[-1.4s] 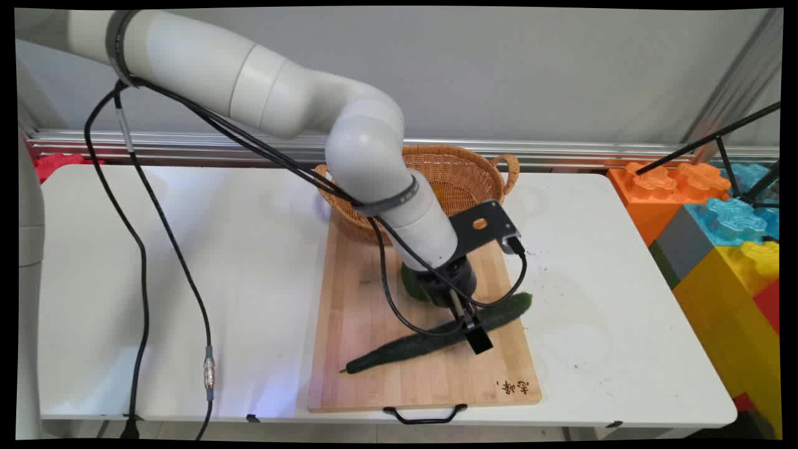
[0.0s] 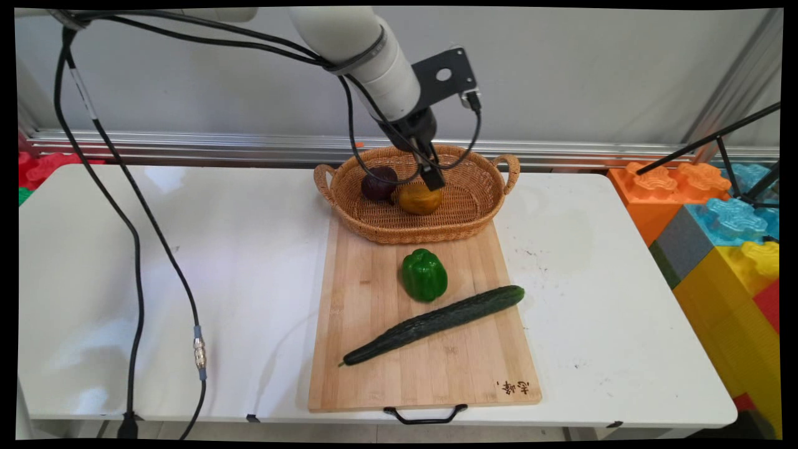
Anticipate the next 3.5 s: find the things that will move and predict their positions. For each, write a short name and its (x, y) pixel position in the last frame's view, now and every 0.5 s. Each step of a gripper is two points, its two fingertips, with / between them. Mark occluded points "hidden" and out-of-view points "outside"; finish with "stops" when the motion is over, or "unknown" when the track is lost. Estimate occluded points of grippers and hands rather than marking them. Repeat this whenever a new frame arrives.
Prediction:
yellow-brown potato: (418, 196) (418, 196) (418, 196) (417, 196) (419, 180) (409, 171) (362, 208) (318, 242)
black robot gripper: (435, 187)/(421, 160) (423, 197)/(412, 172) (425, 210)/(414, 184) (425, 207)/(415, 185) (427, 193)/(416, 170) (415, 186)/(407, 161) (361, 227)/(359, 198) (309, 264)/(314, 232)

